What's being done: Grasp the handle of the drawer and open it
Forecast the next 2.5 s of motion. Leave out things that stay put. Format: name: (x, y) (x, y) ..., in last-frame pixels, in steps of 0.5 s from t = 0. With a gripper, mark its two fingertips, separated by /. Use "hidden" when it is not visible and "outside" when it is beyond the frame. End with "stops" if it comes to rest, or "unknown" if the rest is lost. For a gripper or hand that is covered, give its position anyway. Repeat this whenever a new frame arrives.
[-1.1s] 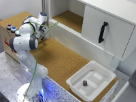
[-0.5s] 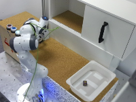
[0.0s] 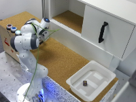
gripper: (41, 40)/(37, 35) (41, 41)/(37, 35) (41, 41)/(36, 36) (39, 40)/(37, 37) (39, 39)/(38, 38) (40, 40)/(39, 38)

